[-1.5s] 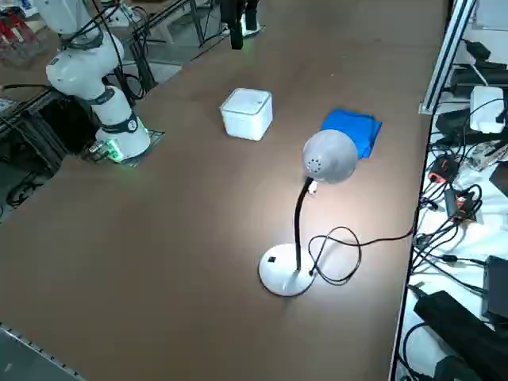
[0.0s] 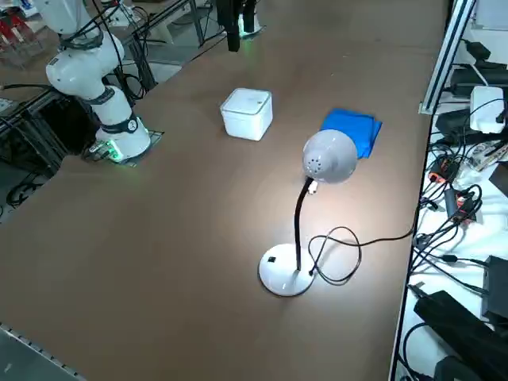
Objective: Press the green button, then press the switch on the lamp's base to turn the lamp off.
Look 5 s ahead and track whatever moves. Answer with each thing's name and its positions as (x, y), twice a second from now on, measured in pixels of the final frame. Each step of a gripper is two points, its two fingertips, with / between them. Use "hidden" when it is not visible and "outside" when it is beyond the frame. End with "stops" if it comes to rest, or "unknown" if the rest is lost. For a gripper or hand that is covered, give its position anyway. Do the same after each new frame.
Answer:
gripper: (234, 50)/(250, 32) (230, 52)/(242, 40) (245, 55)/(245, 55) (291, 103)/(291, 102) (317, 147)/(317, 147) (316, 165)/(316, 165) (317, 167)/(317, 167) (316, 168)/(316, 168) stops

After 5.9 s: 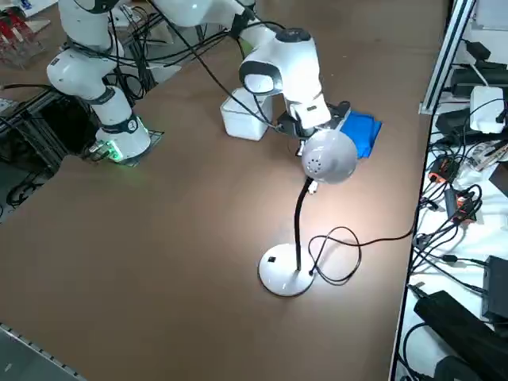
gripper: (316, 170)/(317, 169) (314, 157)/(314, 156) (292, 132)/(292, 131) (253, 149)/(254, 148) (238, 190)/(239, 190) (257, 223)/(257, 223) (265, 242)/(265, 242) (266, 252)/(266, 252) (267, 254)/(268, 254) stops

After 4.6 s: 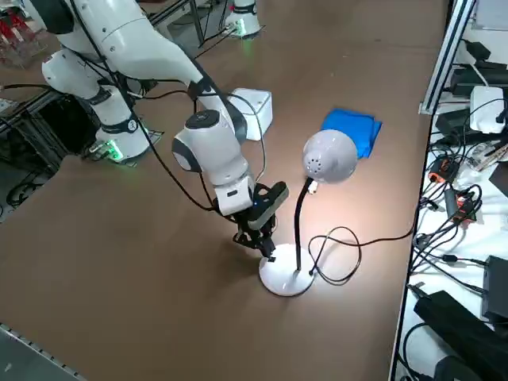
gripper: (269, 254)/(269, 254) (271, 255)/(271, 255) (271, 255)/(272, 254) (271, 255)/(271, 255) (273, 254)/(273, 254) (265, 233)/(266, 233) (230, 176)/(235, 171) (212, 117)/(231, 97) (242, 53)/(257, 36) (255, 43)/(271, 27) (248, 49)/(263, 32)

